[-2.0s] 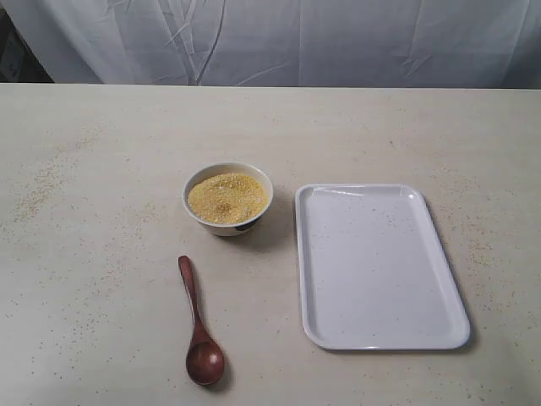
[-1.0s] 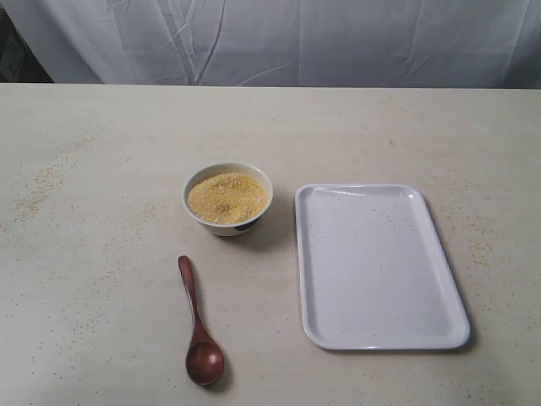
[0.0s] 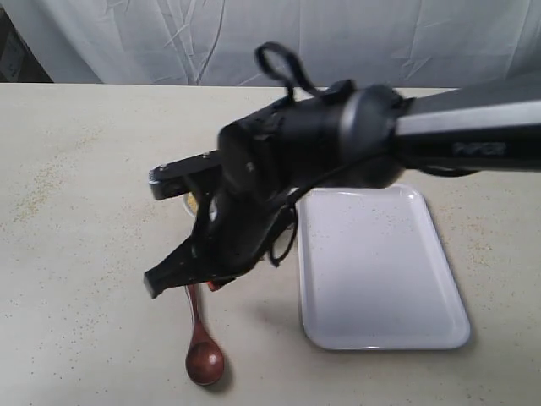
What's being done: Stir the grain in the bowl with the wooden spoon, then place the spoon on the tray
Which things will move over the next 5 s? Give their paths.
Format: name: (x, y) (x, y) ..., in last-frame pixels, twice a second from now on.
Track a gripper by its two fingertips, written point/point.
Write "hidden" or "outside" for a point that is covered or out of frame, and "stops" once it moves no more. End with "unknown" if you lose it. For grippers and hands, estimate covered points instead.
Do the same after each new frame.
dark wooden spoon: (200, 330) (200, 330) (206, 327) (206, 327) (205, 327) (204, 328) (198, 332) (192, 337) stops
robot's right gripper: (213, 282)/(213, 282) (177, 291)/(200, 279) (185, 282)/(188, 280) (218, 172)/(218, 172) (164, 297)/(164, 297) (148, 299)/(173, 280) (174, 301)/(182, 295) (146, 299)/(154, 294) (155, 282)/(178, 272) (225, 339)/(225, 339) (225, 339)/(225, 339)

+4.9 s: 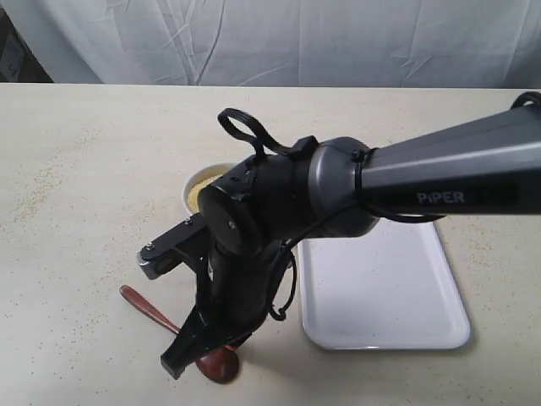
dark wooden spoon: (188, 339) (188, 336) (187, 333) (185, 329) (180, 322) (200, 298) (197, 304) (197, 304) (202, 275) (206, 262) (228, 266)
robot's right gripper: (227, 342)/(227, 342) (179, 368)/(209, 335) (190, 380)/(221, 347) (205, 369)/(234, 339) (212, 338)/(221, 329) (204, 338)/(224, 333) (213, 342)/(255, 326) (159, 343)/(206, 319) (186, 332)/(196, 327) (223, 297)/(229, 288) (249, 310)/(262, 268)

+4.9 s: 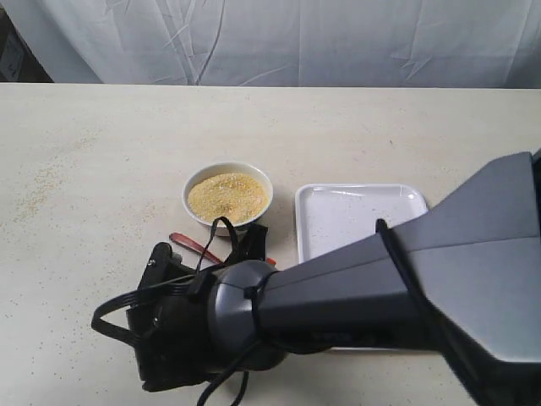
dark wooden spoon: (228, 266) (228, 266) (226, 274) (225, 282) (218, 295) (219, 294) (222, 285) (230, 242) (239, 200) (244, 183) (246, 184)
robot's right gripper: (249, 305)/(257, 278) (215, 313)/(243, 265) (213, 275)/(246, 246) (206, 277)/(238, 249) (196, 318)/(228, 286) (186, 293)/(217, 262) (202, 285)/(207, 280) (184, 130)/(191, 129) (235, 161)/(248, 163) (244, 116)/(246, 115) (215, 146)/(215, 146)

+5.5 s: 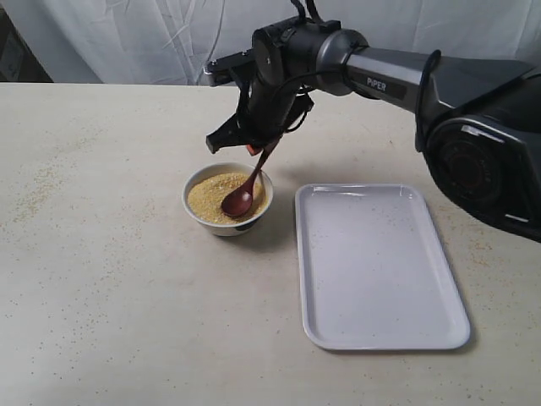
dark wooden spoon: (249, 184) (249, 184) (249, 184) (249, 184) (249, 184) (249, 184) (250, 169) (211, 165) (233, 135) (242, 136) (231, 139)
robot's right gripper: (252, 150)/(253, 150) (235, 85)/(235, 85) (316, 85)/(316, 85) (301, 109)/(301, 109) (297, 118)/(312, 138) (271, 133)/(285, 152) (273, 134)/(276, 139) (185, 108)/(190, 107) (208, 74)/(213, 73) (201, 89)/(207, 88) (208, 110)/(214, 109)

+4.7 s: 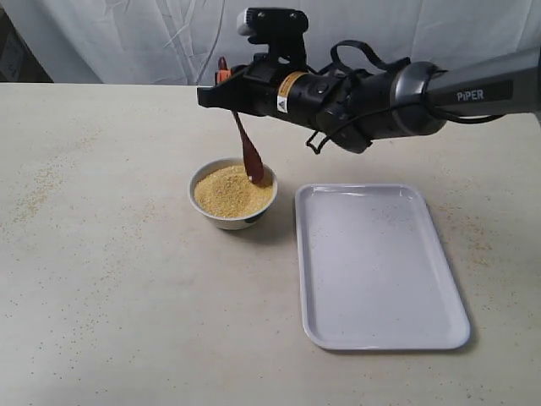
dark wooden spoon: (244, 137) (221, 140) (241, 103) (389, 170) (424, 243) (390, 277) (393, 285) stops
robot's right gripper: (218, 81)/(223, 80) (194, 83)/(200, 82) (209, 40)/(215, 39) (386, 92)/(394, 90) (380, 196)/(385, 198) (359, 206)/(386, 223) (429, 194)/(431, 194) outside outside outside outside

